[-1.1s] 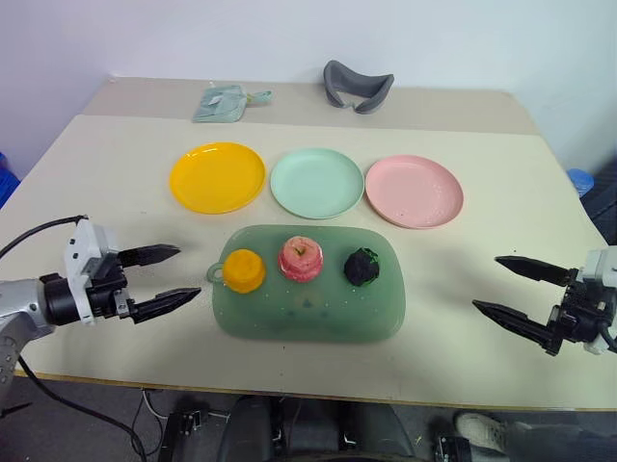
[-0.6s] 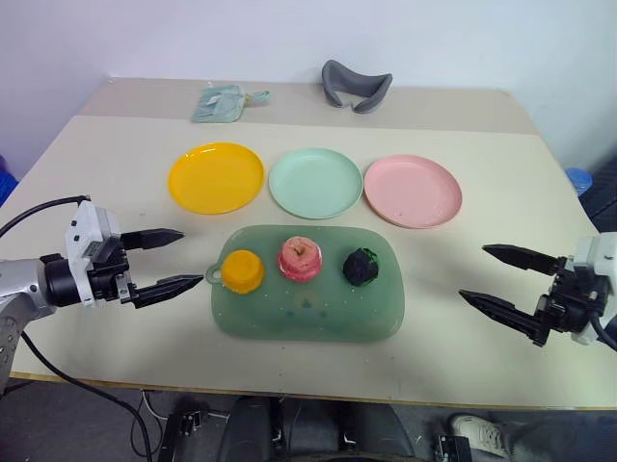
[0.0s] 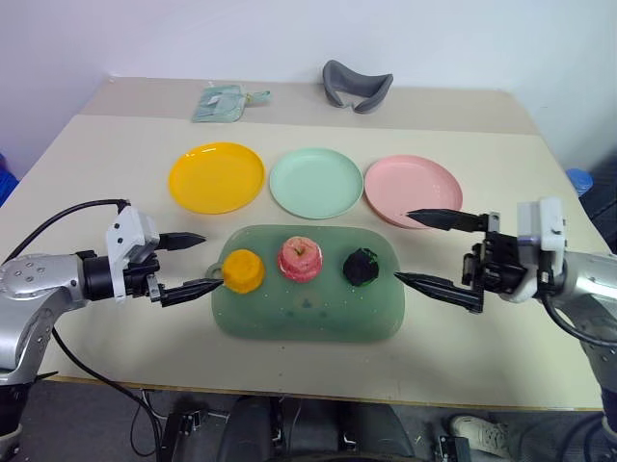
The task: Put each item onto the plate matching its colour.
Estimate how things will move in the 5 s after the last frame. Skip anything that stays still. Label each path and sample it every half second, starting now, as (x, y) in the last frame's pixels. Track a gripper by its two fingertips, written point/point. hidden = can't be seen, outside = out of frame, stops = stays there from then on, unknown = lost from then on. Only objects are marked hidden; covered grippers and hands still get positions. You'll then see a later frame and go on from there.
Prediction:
yellow cup-shaped item: (243, 270) (242, 267) (228, 242) (177, 157) (197, 165) (204, 165) (199, 166) (199, 167) (199, 167) (191, 168) (189, 168)
pink-red apple: (300, 258) (300, 258) (300, 258) (300, 258) (300, 258) (300, 258) (298, 256) (298, 256) (323, 185) (373, 157) (399, 172)
left gripper: (206, 239)/(224, 281) (223, 242)/(240, 277) (222, 227)/(241, 252) (165, 149)/(195, 158) (190, 165)/(224, 174) (220, 205)/(247, 239) (226, 248)/(241, 295) (202, 268)/(208, 320) (210, 258)/(223, 307) (225, 241)/(243, 287) (232, 241)/(250, 286)
right gripper: (405, 214)/(393, 274) (374, 214)/(366, 274) (360, 215)/(352, 272) (360, 200)/(346, 254) (351, 200)/(336, 250) (312, 221)/(302, 268) (297, 227)/(289, 274) (293, 229)/(286, 274) (323, 164)/(309, 192) (377, 138)/(358, 157) (408, 142)/(382, 165)

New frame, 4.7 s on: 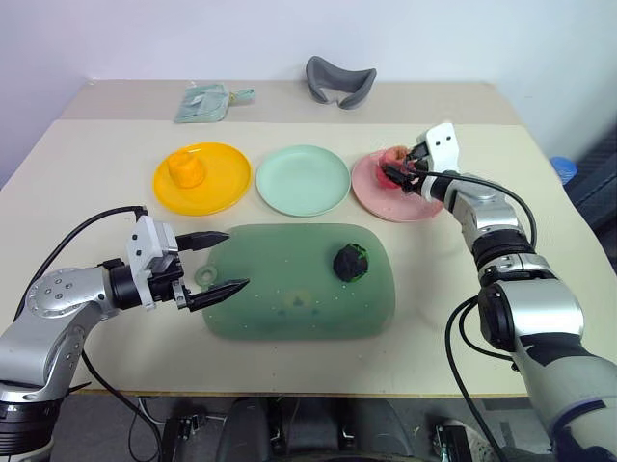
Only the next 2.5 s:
dark green vegetable: (351, 263) (354, 263) (351, 249) (348, 236) (332, 198) (316, 185)
left gripper: (230, 236)/(250, 281) (232, 244)/(251, 290) (234, 246)/(252, 291) (236, 247)/(254, 292) (235, 241)/(257, 284) (222, 225)/(254, 260)
right gripper: (399, 152)/(381, 166) (414, 136)/(383, 165) (385, 165)/(361, 190) (357, 194)/(340, 216) (329, 181)/(313, 198) (317, 154)/(290, 173)

